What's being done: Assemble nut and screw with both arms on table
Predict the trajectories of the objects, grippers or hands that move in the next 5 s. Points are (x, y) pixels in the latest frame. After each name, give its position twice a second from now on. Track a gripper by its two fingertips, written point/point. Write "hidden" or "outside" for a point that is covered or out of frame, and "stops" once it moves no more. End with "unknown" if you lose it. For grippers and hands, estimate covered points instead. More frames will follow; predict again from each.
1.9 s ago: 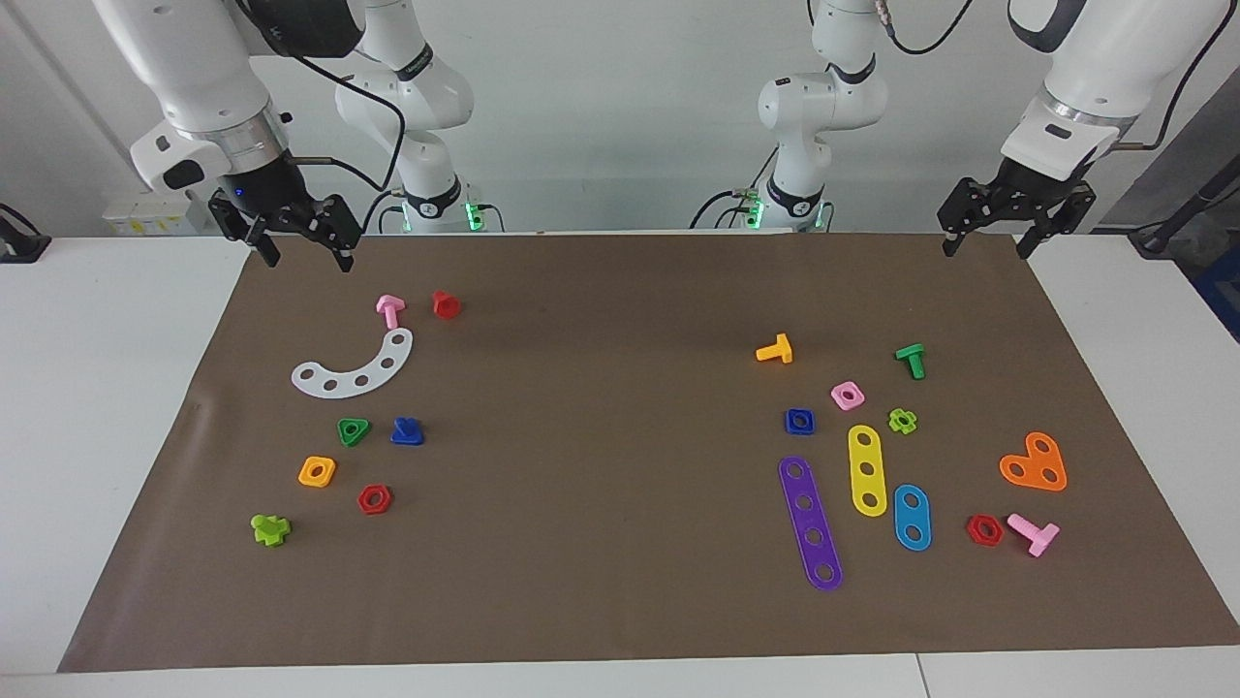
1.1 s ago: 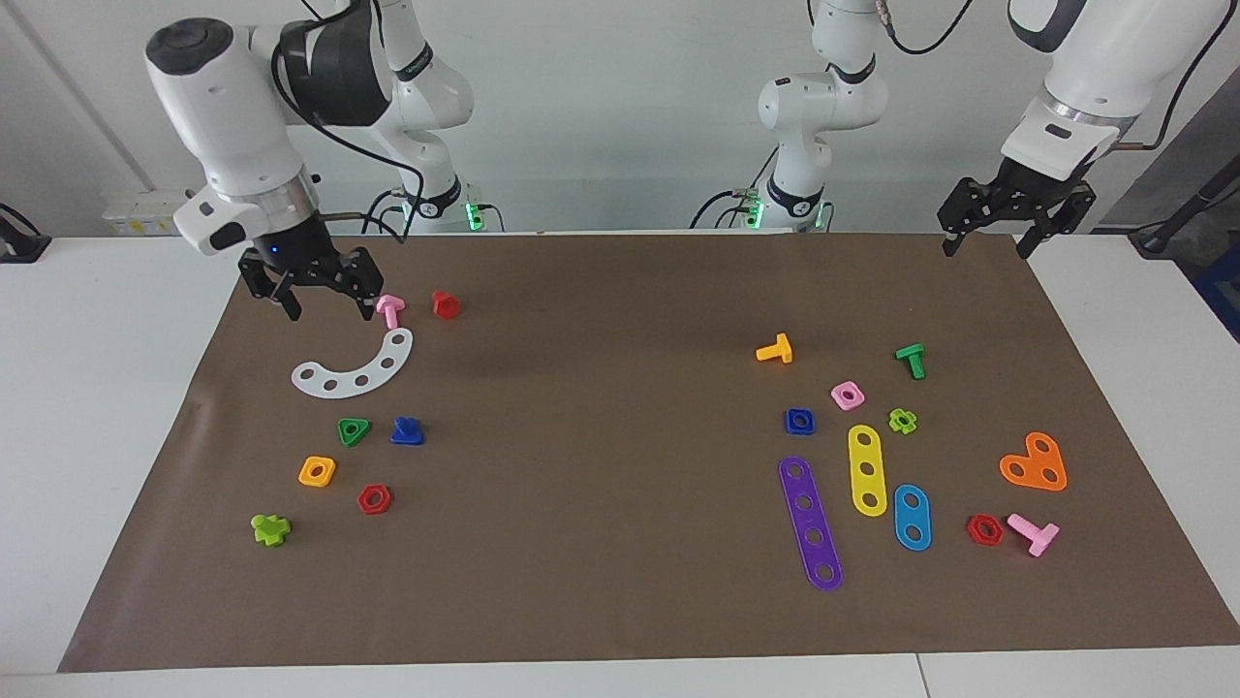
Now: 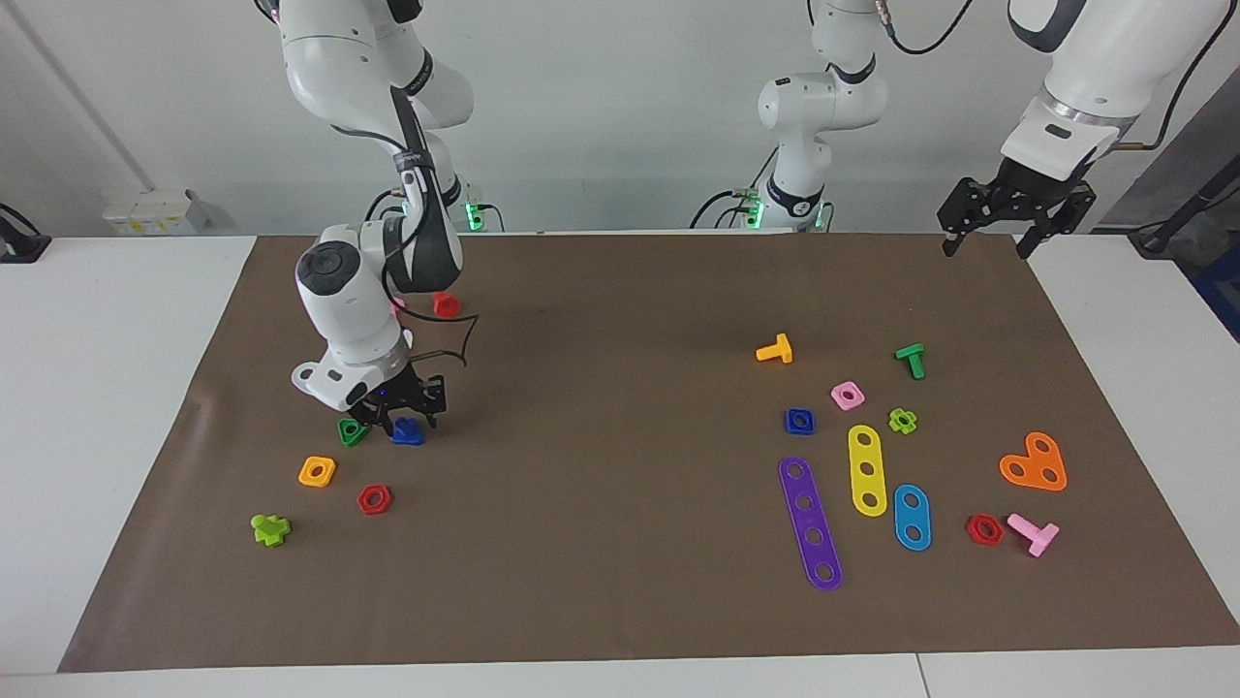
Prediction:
blue triangular-head screw: (407, 430) (407, 430) (407, 430) (404, 429) (425, 424) (573, 398) (620, 410) stops
robot's right gripper: (391, 432)/(431, 425) (392, 432)/(422, 426) (398, 435)/(415, 432) (396, 436)/(408, 435) (462, 415)/(474, 415) (582, 400)/(593, 400) (619, 412)/(630, 413) (617, 413)/(646, 415) (523, 401)/(581, 411) (364, 345)/(429, 356) (277, 257)/(346, 263)

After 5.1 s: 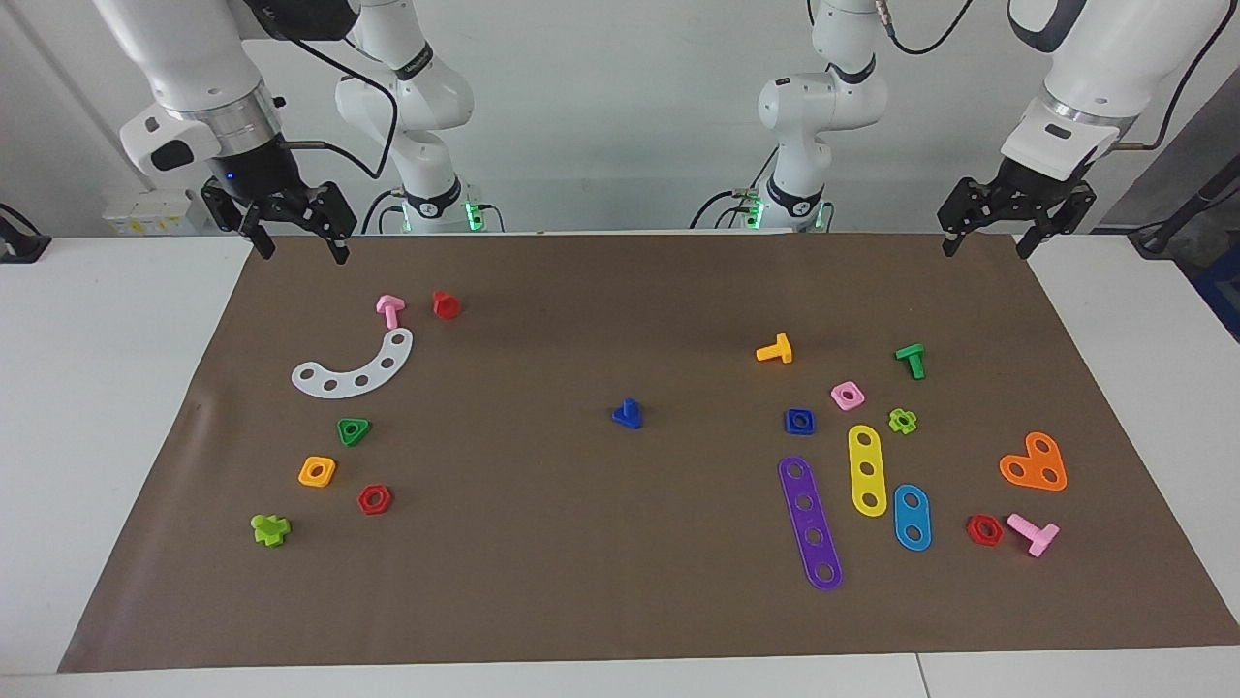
robot's left gripper: (954, 249)/(1024, 250) (954, 249)/(1024, 250) (954, 249)/(1024, 250) (952, 249)/(1022, 250) (914, 269)/(983, 272) (834, 335)/(896, 339) (796, 390)/(851, 395) (780, 413)/(831, 417) (778, 414)/(825, 419) (782, 416)/(818, 419) (789, 418)/(814, 421)

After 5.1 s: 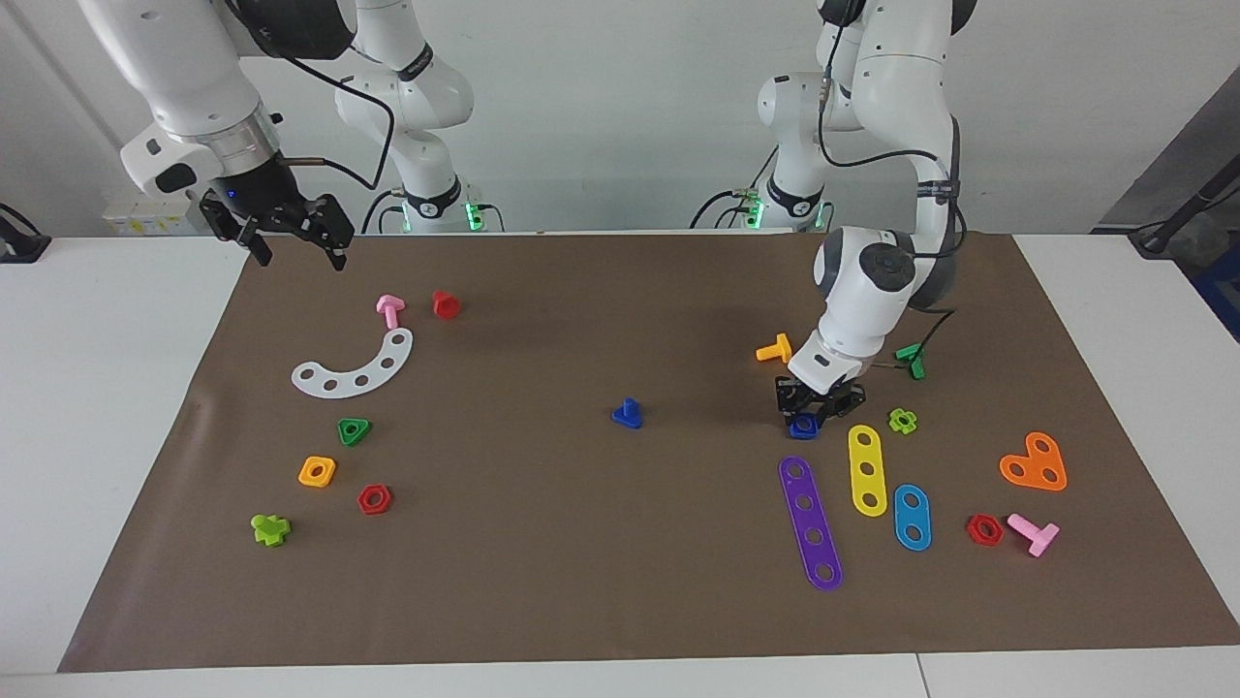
blue square nut: (804, 427) (805, 422) (714, 405) (652, 394) (637, 401) (631, 400) (630, 401) stops
robot's left gripper: (791, 420)/(816, 422) (794, 419)/(822, 419) (687, 397)/(714, 396) (636, 396)/(663, 396) (624, 398)/(651, 399) (618, 396)/(643, 397) (615, 399)/(641, 400) (618, 399)/(643, 400) (605, 395)/(657, 398) (634, 384)/(689, 383) (724, 351)/(784, 348)

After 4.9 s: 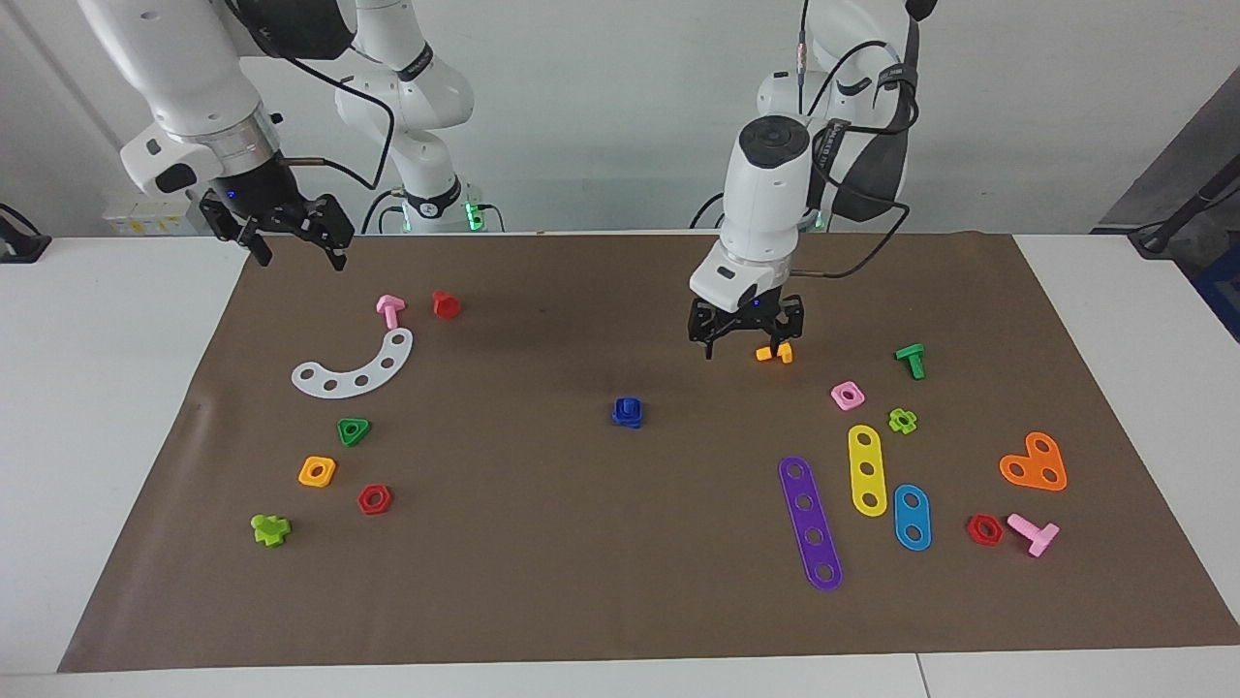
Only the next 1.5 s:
robot's left gripper: (710, 354)/(770, 352) (809, 322)/(874, 325) (898, 290)/(964, 290) (950, 265)/(1019, 262)

